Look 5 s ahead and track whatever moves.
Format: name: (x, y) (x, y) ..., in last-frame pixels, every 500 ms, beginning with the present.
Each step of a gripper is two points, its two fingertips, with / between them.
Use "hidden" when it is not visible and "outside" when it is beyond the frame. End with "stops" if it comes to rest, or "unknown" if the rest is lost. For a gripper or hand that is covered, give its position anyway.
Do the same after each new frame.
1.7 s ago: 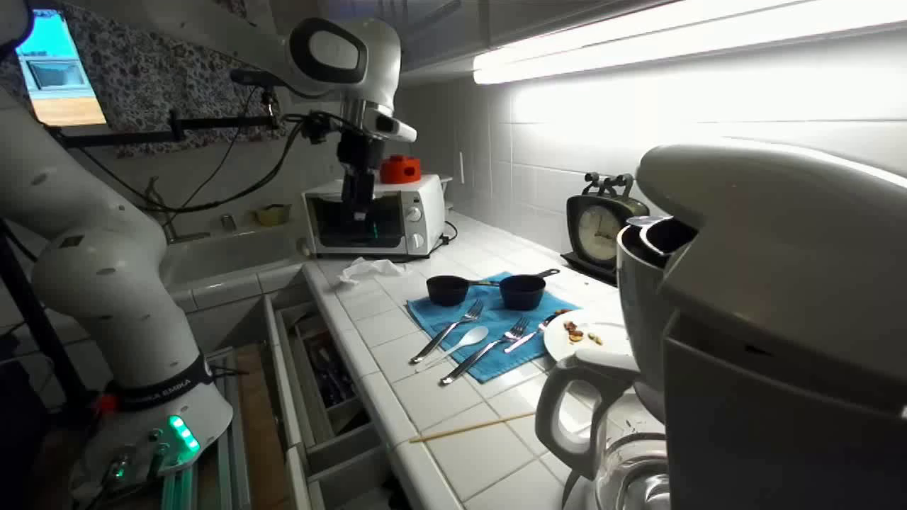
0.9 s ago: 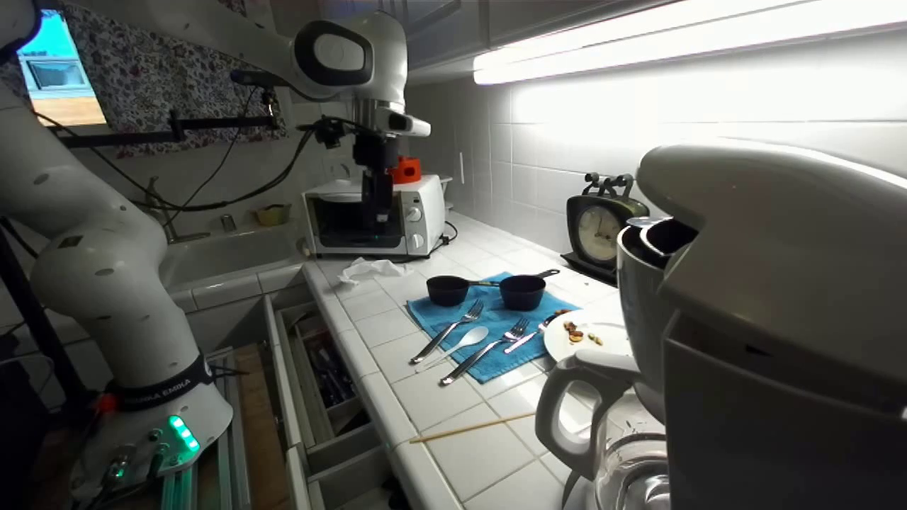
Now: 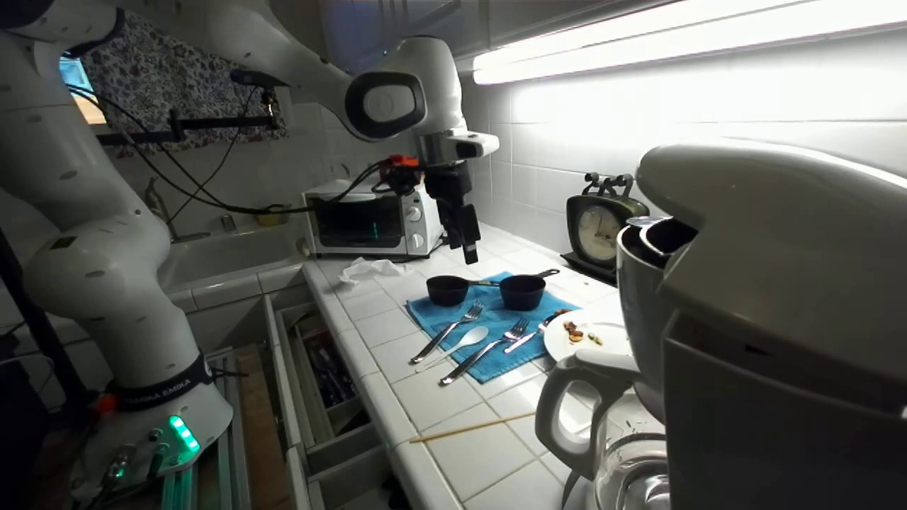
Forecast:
gripper: (472, 263)/(457, 249) (512, 266)/(495, 251) (541, 284)/(528, 265) (561, 295)/(552, 273) (571, 305)/(566, 282) (566, 309)/(566, 285) (565, 311)/(566, 297) (568, 310)/(569, 297) (565, 312)/(565, 295) (565, 315)/(566, 309) (567, 315)/(567, 307)

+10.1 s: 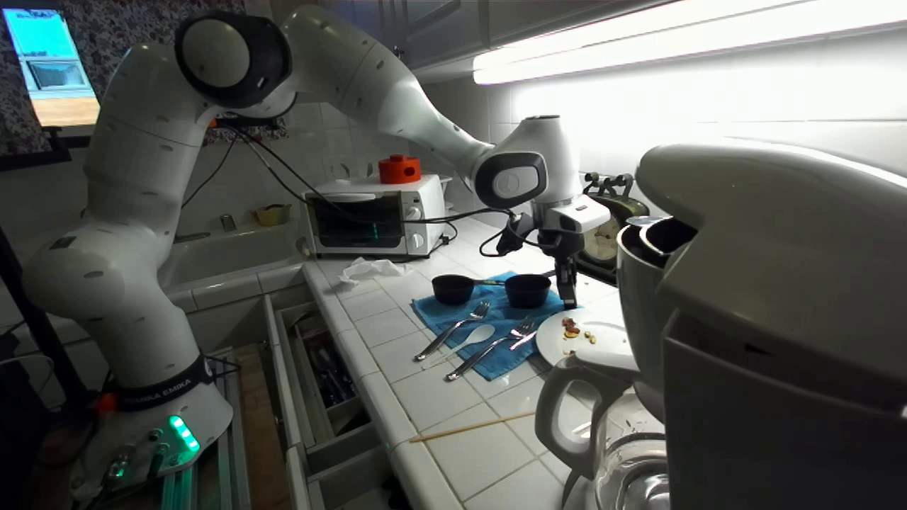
gripper: (571, 312)/(571, 306) (571, 312)/(571, 310) (571, 312)/(572, 310) (575, 304)/(575, 302) (578, 299)/(578, 297) (569, 320)/(571, 312) (567, 306)/(570, 285) (557, 306)/(563, 282) (557, 311)/(566, 286) (563, 310)/(572, 287) (567, 307)/(574, 284)

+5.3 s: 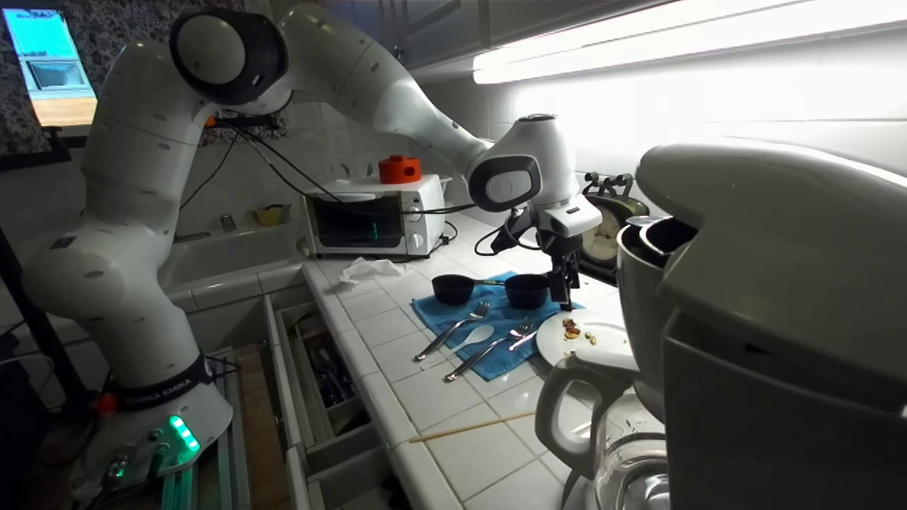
gripper: (567, 311)/(574, 290) (569, 314)/(576, 293) (571, 309)/(577, 287) (569, 308)/(578, 287) (567, 306)/(576, 286) (564, 312)/(575, 293) (567, 312)/(578, 293) (569, 314)/(579, 296) (568, 319)/(580, 299) (571, 322)/(582, 304) (577, 321)/(581, 315)

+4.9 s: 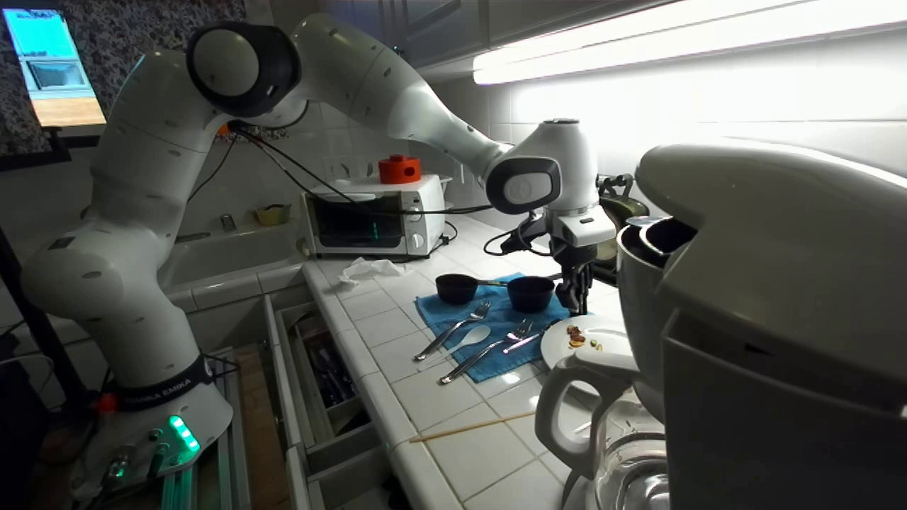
gripper: (577, 321)/(581, 314) (578, 319)/(579, 316) (578, 317)/(580, 314) (580, 311)/(582, 308) (582, 302)/(583, 299) (577, 322)/(579, 319) (569, 339)/(581, 326) (560, 324)/(583, 299) (551, 310)/(569, 289) (557, 310)/(566, 296) (566, 314)/(572, 300)

